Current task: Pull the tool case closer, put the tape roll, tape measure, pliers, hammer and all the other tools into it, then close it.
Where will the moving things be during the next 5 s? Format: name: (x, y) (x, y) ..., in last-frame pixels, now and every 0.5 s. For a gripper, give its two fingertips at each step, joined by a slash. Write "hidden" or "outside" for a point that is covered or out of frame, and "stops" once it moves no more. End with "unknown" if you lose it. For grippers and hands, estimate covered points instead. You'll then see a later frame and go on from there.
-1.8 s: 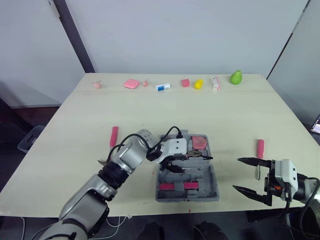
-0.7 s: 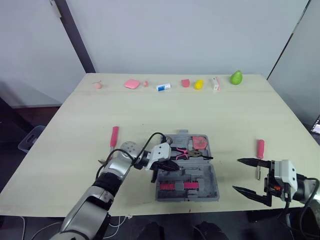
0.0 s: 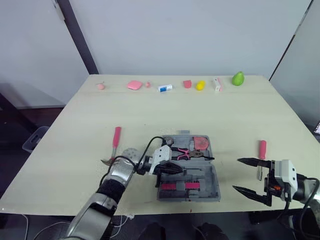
pink-handled hammer: (113, 149) (113, 149) (113, 149) (113, 149) (113, 149) (113, 149) (113, 149) (112, 149) (116, 157) (124, 167) (130, 171)
left gripper: (182, 170)/(182, 172) (159, 143)/(160, 146) (102, 161)/(118, 169) (83, 174)/(102, 180) (87, 153)/(108, 156) (97, 145)/(118, 145) (101, 148)/(123, 149) (106, 152)/(118, 152) (113, 161)/(117, 161) (118, 166)/(124, 170) (120, 161)/(130, 171)
right gripper: (237, 160)/(232, 186) (249, 154)/(238, 172) (272, 168)/(256, 180) (280, 174)/(263, 184) (256, 158)/(245, 176) (238, 150)/(231, 173) (238, 152)/(231, 175) (237, 153)/(230, 176) (236, 155)/(230, 178) (233, 156)/(228, 180) (230, 156)/(225, 180)

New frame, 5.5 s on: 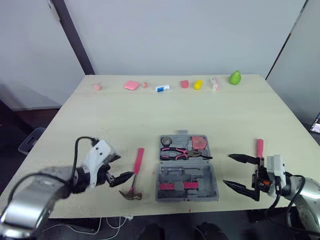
pink-handled hammer: (135, 175) (135, 175) (135, 175) (135, 175) (137, 174) (130, 167) (120, 158) (121, 166) (122, 171) (123, 173) (123, 173)
left gripper: (121, 157)/(134, 173) (136, 158)/(127, 184) (121, 164)/(140, 170) (124, 175)/(145, 178) (133, 179)/(140, 181) (131, 171)/(133, 173) (127, 161)/(126, 164) (125, 154)/(128, 156) (124, 153)/(130, 154) (120, 156)/(134, 158) (122, 156)/(134, 157)
right gripper: (227, 155)/(222, 181) (223, 160)/(223, 188) (222, 157)/(222, 185) (222, 155)/(221, 183) (222, 155)/(221, 183) (221, 157)/(220, 185) (221, 158)/(219, 187) (219, 158)/(218, 186) stops

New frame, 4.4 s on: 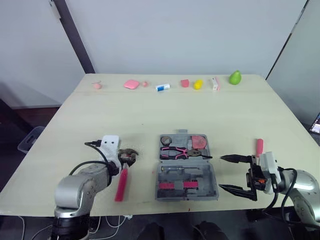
pink-handled hammer: (123, 173) (123, 173) (123, 173) (123, 168) (123, 163) (143, 160) (179, 163) (189, 173) (190, 176) (187, 178) (187, 178)
left gripper: (120, 157)/(134, 158) (121, 156)/(134, 157) (124, 155)/(134, 156) (129, 152)/(137, 154) (135, 148)/(139, 151) (162, 151)/(162, 155) (197, 162)/(197, 166) (204, 175)/(203, 179) (207, 175)/(206, 181) (206, 174)/(206, 180) (207, 158)/(207, 166)
right gripper: (219, 157)/(218, 185) (220, 156)/(219, 184) (220, 155)/(219, 182) (223, 154)/(221, 180) (225, 153)/(222, 179) (229, 152)/(225, 178) (235, 155)/(230, 179) (241, 159)/(234, 184) stops

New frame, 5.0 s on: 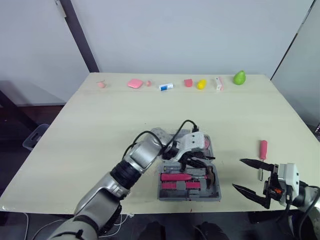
pink-handled screwdriver: (259, 157) (259, 157) (259, 157) (259, 157) (259, 157) (259, 157) (259, 157) (259, 157) (259, 157) (242, 162) (221, 169)
left gripper: (207, 158)/(207, 166) (198, 168)/(197, 173) (188, 178)/(187, 180) (167, 156)/(170, 160) (141, 143)/(150, 151) (107, 164)/(122, 175) (116, 156)/(129, 170) (147, 143)/(153, 166) (159, 139)/(161, 167) (156, 144)/(155, 173) (149, 151)/(146, 180)
right gripper: (239, 160)/(232, 184) (239, 158)/(232, 183) (238, 157)/(231, 181) (251, 158)/(240, 177) (264, 162)/(250, 176) (276, 174)/(260, 185) (280, 167)/(261, 174) (276, 154)/(256, 155) (269, 152)/(251, 153) (248, 157)/(235, 160) (223, 164)/(216, 170)

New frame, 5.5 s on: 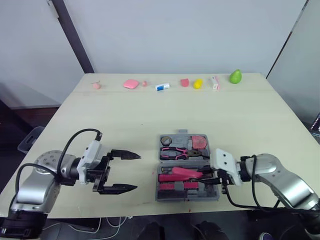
pink-handled screwdriver: (200, 175) (195, 182) (189, 188) (184, 194) stops
left gripper: (142, 157)/(138, 187) (139, 163)/(135, 193) (137, 168)/(132, 198) (135, 173)/(129, 204) (136, 170)/(130, 202) (135, 169)/(130, 200) (127, 154)/(131, 177) (130, 155)/(133, 171) (133, 157)/(134, 165) (136, 158)/(136, 160) (145, 160)/(145, 162)
right gripper: (198, 171)/(198, 180) (193, 178)/(193, 186) (189, 185)/(188, 192) (184, 192)/(183, 198) (176, 184)/(176, 189) (182, 191)/(182, 193) (202, 158)/(202, 160) (208, 158)/(208, 160) (214, 159)/(214, 160) (219, 160)/(219, 161) (213, 160)/(213, 162)

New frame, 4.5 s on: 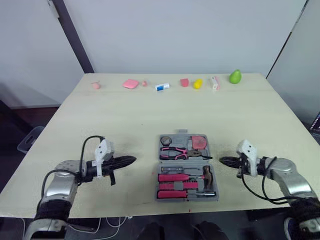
pink-handled hammer: (187, 178) (187, 178) (187, 178) (187, 178) (187, 180) (188, 186) (188, 187) (187, 187) (187, 187) (186, 187) hidden
pink-handled screwdriver: (184, 194) (184, 194) (184, 194) (184, 194) (184, 197) (186, 204) (186, 206) (185, 206) (185, 206) (184, 205) hidden
grey tool case: (186, 168) (186, 168) (186, 168) (186, 168) (186, 171) (187, 176) (187, 178) (187, 177) (185, 177) (185, 178) (186, 184)
black tape roll: (166, 141) (166, 141) (166, 141) (166, 141) (168, 142) (167, 147) (166, 148) (165, 148) (163, 148) (162, 148) hidden
pink tape measure: (199, 143) (199, 143) (199, 143) (199, 143) (201, 145) (200, 149) (200, 149) (199, 149) (197, 148) (196, 148) hidden
pink and black pliers: (181, 154) (181, 154) (181, 154) (181, 154) (182, 156) (181, 160) (181, 161) (180, 161) (179, 161) (178, 161) hidden
clear tester screwdriver: (179, 169) (179, 169) (179, 169) (179, 169) (180, 171) (180, 177) (180, 179) (179, 178) (178, 178) (177, 178) hidden
pink bit holder: (179, 186) (179, 186) (179, 186) (179, 186) (179, 189) (179, 195) (179, 197) (179, 197) (178, 197) (177, 196) hidden
left gripper: (136, 158)/(136, 160) (145, 160)/(145, 162) (154, 162)/(154, 164) (162, 161)/(162, 163) (163, 163)/(163, 165) (162, 170)/(162, 171) (162, 171)/(162, 173) (165, 180)/(165, 181) (169, 191)/(169, 193) (168, 197)/(167, 199) (145, 182)/(146, 189)
right gripper: (219, 160)/(219, 161) (213, 160)/(213, 162) (207, 161)/(207, 163) (208, 162)/(208, 163) (208, 165)/(208, 166) (209, 169)/(209, 171) (211, 169)/(211, 171) (206, 163)/(206, 164) (199, 155)/(199, 156) (197, 150)/(197, 153) (211, 157)/(210, 166)

